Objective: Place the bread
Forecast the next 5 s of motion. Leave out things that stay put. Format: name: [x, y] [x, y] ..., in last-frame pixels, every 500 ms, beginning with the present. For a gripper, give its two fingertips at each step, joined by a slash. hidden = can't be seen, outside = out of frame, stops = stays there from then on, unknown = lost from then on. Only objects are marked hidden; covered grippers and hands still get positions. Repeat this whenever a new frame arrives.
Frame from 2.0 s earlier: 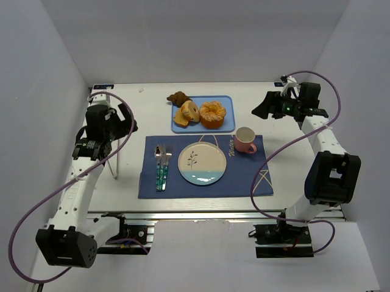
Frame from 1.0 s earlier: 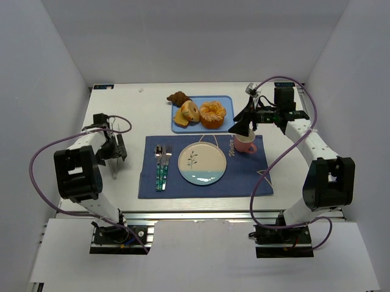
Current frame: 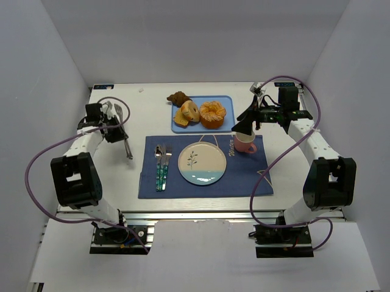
metal tongs: [122, 130] [144, 115] [166, 115] [167, 114] [167, 113] [166, 112] [169, 114] [169, 114] [170, 110] [168, 110] [168, 134]
pale bagel: [191, 111] [191, 111] [191, 111] [191, 111] [191, 111] [191, 111] [191, 111] [191, 110] [192, 107] [198, 103] [204, 128]
robot's left gripper: [126, 137]/[128, 137] [141, 121]/[146, 117] [162, 120]/[168, 117] [163, 118]/[169, 115] [163, 118]/[169, 116] [162, 117]/[169, 114] [163, 119]/[170, 116] [166, 119]/[171, 117] [168, 114]/[171, 112] [166, 112]/[168, 111] [167, 150]/[169, 149]

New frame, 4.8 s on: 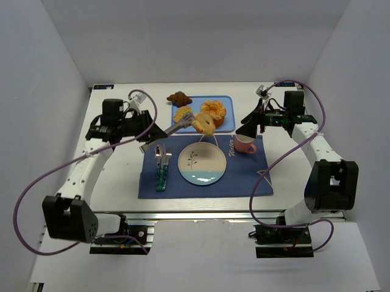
metal tongs: [168, 132] [166, 140] [165, 148] [164, 137] [175, 125] [182, 118] [186, 120] [184, 128] [176, 123] [168, 120] [164, 121]
pale bagel: [204, 123] [204, 139] [205, 155] [205, 161] stops
robot's left gripper: [165, 136]/[167, 135] [168, 164]/[170, 164] [161, 166]/[167, 165] [157, 136]/[163, 135] [170, 114]/[176, 115] [176, 120]/[182, 123] [177, 125]/[183, 129] [176, 133]/[178, 135] [176, 130]/[178, 131] [155, 118]/[161, 118] [160, 124]/[166, 123]

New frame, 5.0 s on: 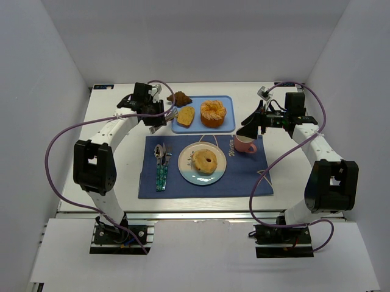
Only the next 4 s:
metal tongs: [164, 120] [165, 122] [166, 126] [162, 145] [161, 167] [160, 174] [157, 177] [135, 156] [116, 146]
yellow bread slice: [186, 117] [185, 114] [184, 113] [187, 123] [188, 147] [188, 158] [189, 164] stops
robot's left gripper: [160, 124]/[166, 124] [163, 127]/[169, 127] [164, 126]/[164, 126] [161, 150]/[161, 150] [160, 171]/[160, 171] [157, 180]/[161, 179] [154, 180]/[159, 179] [141, 157]/[143, 157] [112, 155]/[118, 155]

